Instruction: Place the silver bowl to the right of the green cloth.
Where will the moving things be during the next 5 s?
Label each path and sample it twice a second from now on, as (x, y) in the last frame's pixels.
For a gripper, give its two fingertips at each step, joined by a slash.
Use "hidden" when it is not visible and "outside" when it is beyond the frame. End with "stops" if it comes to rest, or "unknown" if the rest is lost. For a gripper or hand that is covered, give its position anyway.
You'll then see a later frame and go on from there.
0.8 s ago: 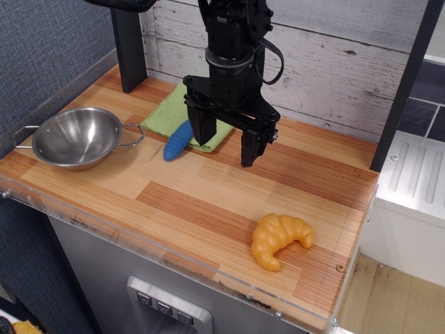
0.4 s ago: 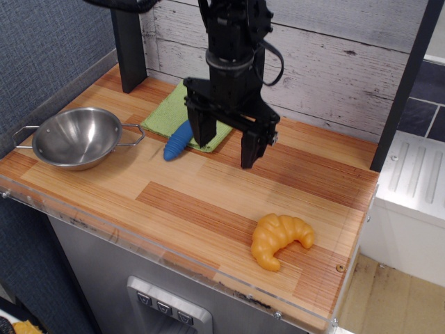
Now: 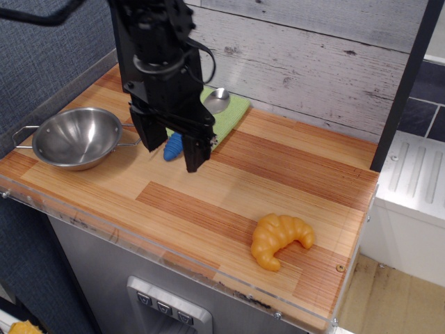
silver bowl: (78, 138) (78, 138) (78, 138) (78, 139) (77, 138) (89, 130) (168, 109) (252, 133) (292, 152) (278, 158) (282, 161)
black robot gripper: (154, 149)/(193, 170) (114, 137)/(146, 162) (92, 143)/(119, 168) (89, 155)/(108, 174) (88, 159)/(100, 172) (100, 133)/(112, 143) (184, 108)/(195, 116) (272, 140)/(282, 147) (314, 163)/(324, 169) (301, 170)/(311, 178) (299, 175)/(321, 192)

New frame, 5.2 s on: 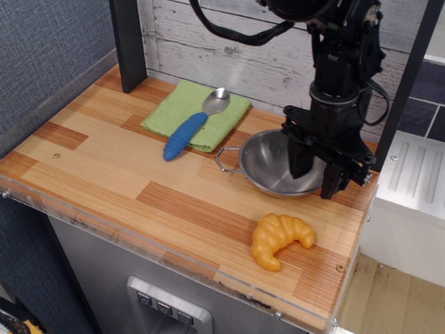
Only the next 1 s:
black robot gripper: (298, 177)/(326, 198) (243, 117)/(292, 141) (191, 114)/(238, 133)

